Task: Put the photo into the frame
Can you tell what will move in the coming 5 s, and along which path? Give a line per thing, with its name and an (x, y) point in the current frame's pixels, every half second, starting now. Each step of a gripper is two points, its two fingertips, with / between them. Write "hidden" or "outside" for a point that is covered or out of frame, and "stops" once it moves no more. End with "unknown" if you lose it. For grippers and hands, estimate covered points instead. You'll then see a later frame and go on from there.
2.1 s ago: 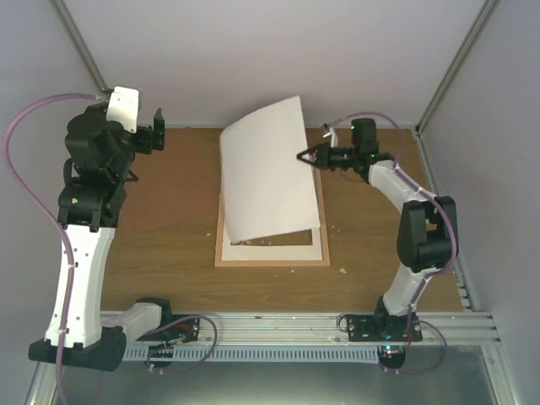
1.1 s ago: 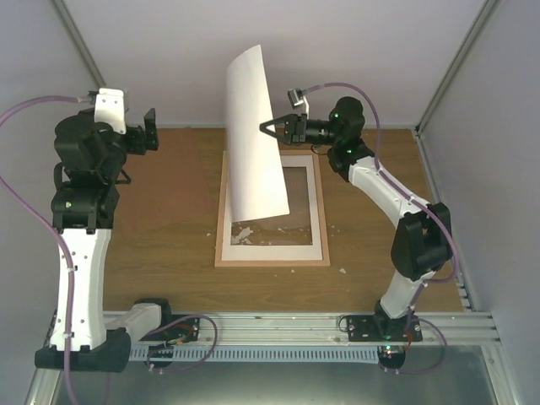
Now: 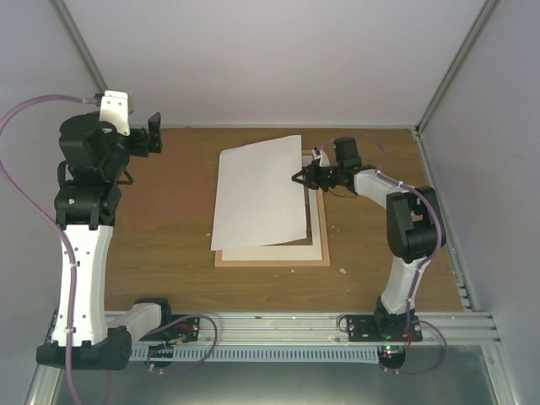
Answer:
white photo sheet: (260, 193) (271, 204) stops
robot's left gripper: (113, 110)/(157, 114) (116, 112)/(159, 117) (117, 112)/(159, 117) (118, 112)/(161, 117) (119, 113)/(161, 118) (136, 124)/(175, 132) (198, 152)/(224, 167) (219, 173)/(241, 189) (226, 183)/(245, 201) (222, 186)/(242, 206) (222, 187)/(242, 206)
robot's right gripper: (293, 179)/(294, 179) (304, 194)/(304, 194) (304, 191)/(304, 191) (301, 187)/(306, 190) (301, 182)/(315, 188) (302, 175)/(321, 173) (285, 164)/(300, 156) (287, 189)/(301, 182) (295, 214)/(306, 205) (312, 221)/(327, 199) (317, 236)/(331, 211)

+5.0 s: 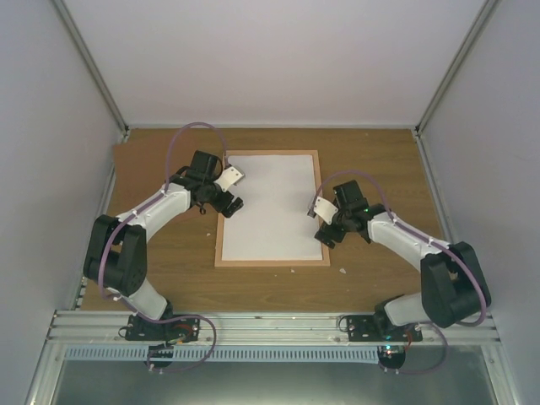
white photo sheet: (272, 205) (272, 205) (272, 205) (272, 205) (272, 205) (272, 205) (273, 204) (299, 198) (316, 194) stops
wooden picture frame: (272, 206) (272, 206) (272, 206) (272, 206) (272, 206) (272, 206) (273, 205) (299, 199) (316, 195) stops
robot's left gripper: (222, 187)/(242, 206) (222, 187)/(242, 206) (222, 188)/(241, 207) (218, 187)/(238, 206) (192, 183)/(213, 198) (193, 211)/(204, 234) (215, 209)/(217, 232) (253, 202)/(258, 224) (214, 181)/(228, 197) (170, 185)/(188, 195) (190, 197)/(205, 211)
robot's right gripper: (317, 237)/(331, 211) (319, 245)/(331, 218) (319, 248)/(330, 221) (314, 230)/(328, 202) (297, 197)/(314, 171) (296, 201)/(310, 177) (305, 196)/(318, 173) (311, 194)/(326, 172) (299, 187)/(314, 168) (270, 190)/(283, 173) (266, 187)/(279, 169)

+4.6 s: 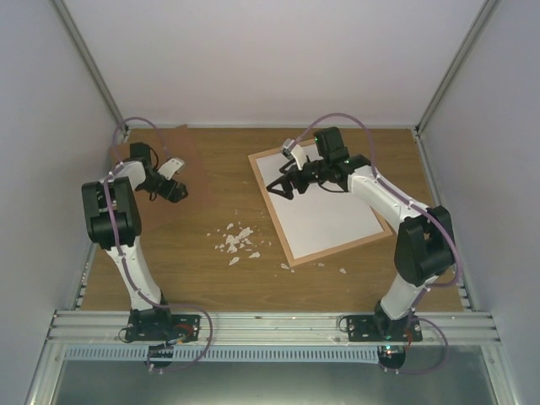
brown backing board: (159, 175) (166, 179) (173, 182) (179, 186) (185, 190) (191, 195) (193, 197) (193, 197) (196, 196) (200, 195) (201, 193)
robot's left gripper: (171, 186)/(188, 196) (199, 202)/(213, 216) (189, 185)/(206, 198) (186, 188)/(202, 201) (211, 206)/(223, 224) (189, 213)/(207, 224) (142, 213)/(165, 205) (140, 222)/(161, 210) (145, 216)/(164, 204) (152, 212)/(169, 202) (155, 212)/(173, 202)
robot's right gripper: (268, 189)/(281, 171) (265, 188)/(278, 171) (264, 190)/(277, 172) (266, 194)/(279, 176) (264, 198)/(276, 179) (243, 212)/(258, 203) (233, 211)/(254, 213) (229, 206)/(250, 211) (221, 205)/(240, 211) (214, 194)/(232, 200) (222, 191)/(243, 196)

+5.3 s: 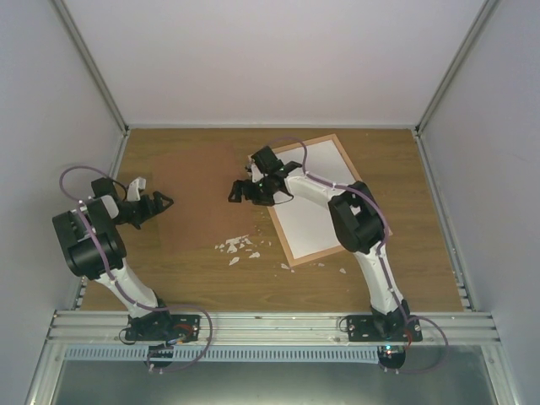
white photo sheet: (316, 194) (316, 194) (316, 194) (316, 194) (316, 194) (316, 194) (316, 194) (316, 194) (316, 194) (308, 195) (297, 195)
wooden picture frame: (316, 195) (316, 195) (316, 195) (316, 195) (316, 195) (316, 195) (316, 195) (316, 195) (316, 195) (308, 195) (297, 196)
brown backing board: (202, 192) (204, 191) (211, 187) (218, 182) (235, 185) (240, 183) (240, 183) (240, 183) (240, 183) (234, 182) (226, 181)
robot's left gripper: (155, 212)/(172, 202) (156, 212)/(174, 203) (157, 209)/(175, 201) (167, 203)/(187, 199) (194, 204)/(210, 201) (198, 206)/(213, 202) (199, 206)/(213, 203) (193, 210)/(208, 205) (187, 210)/(204, 205) (179, 207)/(197, 203) (172, 204)/(190, 199)
robot's right gripper: (229, 200)/(253, 203) (225, 205)/(249, 207) (223, 202)/(248, 206) (227, 185)/(250, 191) (259, 182)/(282, 187) (277, 183)/(294, 186) (278, 186)/(292, 189) (362, 163)/(380, 161) (372, 191)/(391, 192) (359, 199)/(375, 201) (335, 207)/(348, 207)

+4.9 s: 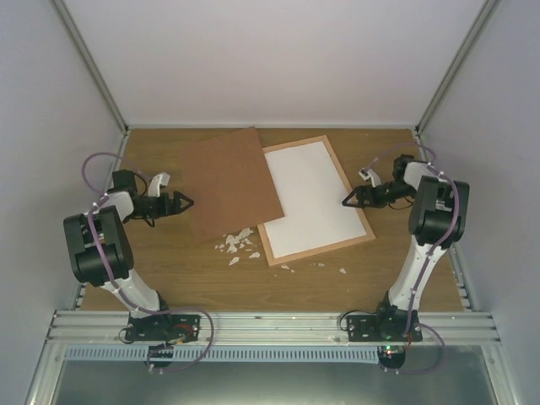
white photo sheet: (301, 195) (281, 197) stops
wooden picture frame: (301, 196) (281, 198) stops
brown backing board: (229, 181) (211, 179) (211, 179) (211, 179) (211, 179) (211, 179) (211, 179) (209, 178) (210, 182) (243, 184) (266, 184)
robot's left gripper: (174, 207)/(192, 203) (151, 188)/(170, 183) (151, 192)/(169, 187) (152, 195)/(170, 189) (154, 198)/(172, 191) (156, 198)/(173, 191) (157, 197)/(173, 191) (157, 197)/(173, 191) (157, 197)/(174, 191) (155, 191)/(173, 186) (160, 190)/(178, 186)
robot's right gripper: (342, 204)/(356, 205) (327, 205)/(339, 203) (295, 167)/(304, 167) (261, 179)/(268, 184) (254, 179)/(260, 183) (250, 180)/(257, 184) (250, 183)/(257, 187) (248, 186)/(253, 189) (251, 193)/(251, 193) (279, 191)/(279, 191) (311, 200)/(311, 201)

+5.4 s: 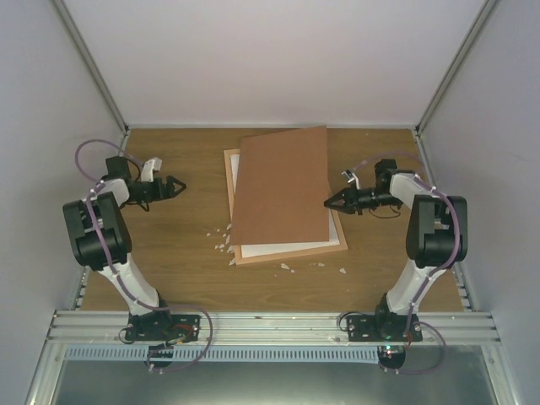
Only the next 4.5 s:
white photo sheet: (281, 197) (281, 197) (281, 197) (281, 197) (278, 198) (263, 200) (259, 202) stops
wooden picture frame: (281, 198) (281, 198) (281, 198) (281, 198) (278, 199) (263, 200) (259, 203) stops
brown backing board: (282, 186) (279, 187) (277, 188) (277, 188) (274, 188) (261, 189) (257, 191) (257, 194) stops
robot's left gripper: (168, 190)/(185, 186) (176, 194)/(193, 191) (176, 194)/(193, 190) (176, 195)/(194, 192) (177, 195)/(194, 192) (180, 191)/(197, 190) (204, 201)/(217, 203) (205, 213)/(217, 219) (196, 151)/(214, 161) (208, 136)/(224, 138)
robot's right gripper: (325, 205)/(325, 205) (320, 201)/(321, 201) (322, 194)/(326, 199) (339, 189)/(349, 195) (326, 213)/(337, 214) (305, 226)/(314, 223) (303, 216)/(312, 213) (303, 223)/(312, 220) (305, 197)/(316, 192) (305, 198)/(316, 195)

